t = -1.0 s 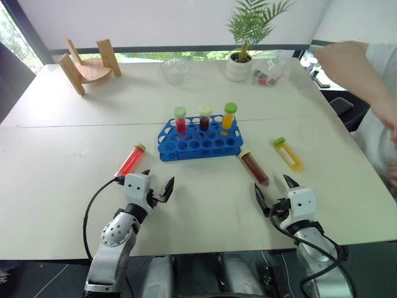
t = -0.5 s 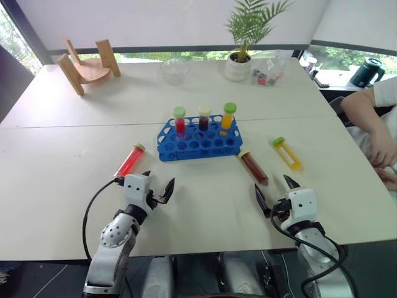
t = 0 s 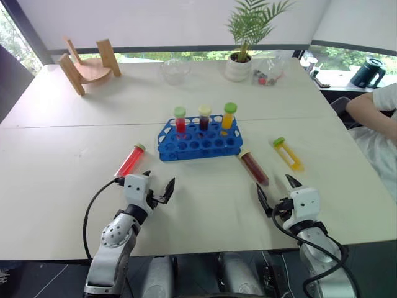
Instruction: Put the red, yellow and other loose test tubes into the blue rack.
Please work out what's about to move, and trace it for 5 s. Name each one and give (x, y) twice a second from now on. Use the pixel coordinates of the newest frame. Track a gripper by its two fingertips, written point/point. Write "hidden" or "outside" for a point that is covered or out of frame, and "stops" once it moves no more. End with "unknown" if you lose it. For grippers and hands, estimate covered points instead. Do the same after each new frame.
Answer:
yellow test tube with green cap: (288, 155) (288, 155) (287, 153) (268, 138) (244, 118) (231, 115) (227, 121) (224, 125) (225, 133) stops
brown test tube with cream cap: (254, 168) (254, 168) (251, 167) (251, 167) (251, 167) (249, 166) (246, 165) (246, 165) (246, 165) (245, 166) (239, 168)
left gripper: (151, 170)/(175, 177) (161, 153)/(182, 171) (166, 157)/(171, 187) (162, 150)/(170, 179) (158, 144)/(169, 173) (160, 139)/(171, 167) (161, 140)/(173, 168) (161, 142)/(173, 169) (163, 141)/(175, 169) (169, 143)/(181, 170) (164, 144)/(177, 171)
right gripper: (256, 183)/(285, 174) (263, 157)/(292, 143) (275, 142)/(293, 107) (256, 130)/(272, 105) (234, 112)/(249, 100) (223, 108)/(238, 104) (219, 114)/(234, 112) (215, 120)/(231, 116) (214, 145)/(237, 130) (231, 169)/(246, 154) (226, 171)/(236, 157)

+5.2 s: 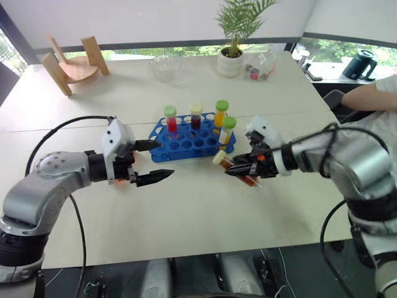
brown test tube with cream cap: (237, 169) (194, 129) (198, 129) (198, 129) (197, 132) (199, 137) (200, 137) (202, 137) (204, 137) (207, 137) (207, 137)
red test tube with green cap: (122, 165) (121, 165) (120, 165) (120, 165) (120, 165) (121, 165) (123, 165) (124, 165) (147, 148) (175, 130) (183, 130)
left gripper: (163, 144)/(175, 171) (158, 140)/(170, 167) (158, 140)/(170, 167) (159, 143)/(172, 170) (159, 144)/(173, 171) (153, 148)/(163, 169) (144, 149)/(150, 163) (136, 151)/(138, 156) (151, 135)/(158, 140) (171, 116)/(184, 120) (178, 116)/(192, 120)
right gripper: (225, 172)/(232, 158) (183, 125)/(198, 117) (187, 121)/(202, 117) (187, 121)/(203, 118) (185, 126)/(203, 123) (189, 146)/(208, 133) (201, 162)/(209, 135) (213, 178)/(210, 137) (215, 172)/(217, 133) (217, 167)/(224, 129) (217, 165)/(225, 128)

